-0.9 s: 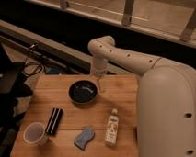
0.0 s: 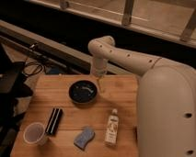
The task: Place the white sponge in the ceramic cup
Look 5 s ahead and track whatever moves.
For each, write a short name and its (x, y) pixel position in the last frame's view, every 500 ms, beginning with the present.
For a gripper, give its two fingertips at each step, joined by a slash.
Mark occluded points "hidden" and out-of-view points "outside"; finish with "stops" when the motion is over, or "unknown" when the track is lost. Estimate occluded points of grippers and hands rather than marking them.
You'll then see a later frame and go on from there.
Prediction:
robot's right gripper: (101, 94)/(90, 80) (101, 94)/(90, 80) (101, 94)/(90, 80) (101, 99)/(91, 84) (101, 104)/(90, 88) (100, 109)/(89, 91) (99, 112)/(88, 94) (98, 117)/(86, 99) (97, 119)/(85, 102) (92, 124)/(77, 106) (93, 141)/(78, 123)

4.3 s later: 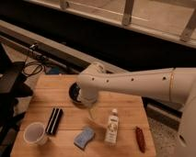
robot's right gripper: (94, 119)/(80, 102) (93, 135)/(78, 118) (92, 142)/(76, 124) (92, 144)/(76, 126) (91, 146)/(75, 128) (90, 148)/(74, 130) (89, 149)/(74, 131) (88, 151)/(73, 132) (87, 151)/(73, 133) (89, 152)/(75, 134) (91, 152)/(78, 134)

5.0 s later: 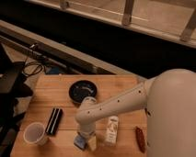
blue-grey sponge: (84, 138) (80, 136) (76, 133) (71, 131) (67, 128) (63, 126) (59, 123) (54, 121) (50, 118) (46, 116) (41, 115)
robot's right gripper: (91, 152)/(78, 134) (87, 146)/(81, 138) (84, 141)/(81, 138) (82, 138)/(79, 134) (81, 133)/(77, 130) (78, 127)/(75, 124) (75, 119)/(71, 117) (64, 114)/(60, 112) (54, 113)/(50, 112) (48, 115)/(44, 114) (44, 115)/(39, 115)

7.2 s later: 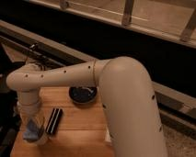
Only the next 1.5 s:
robot's right gripper: (32, 130)/(30, 130) (33, 129)/(31, 129) (34, 128)/(32, 128) (40, 130)/(23, 127)

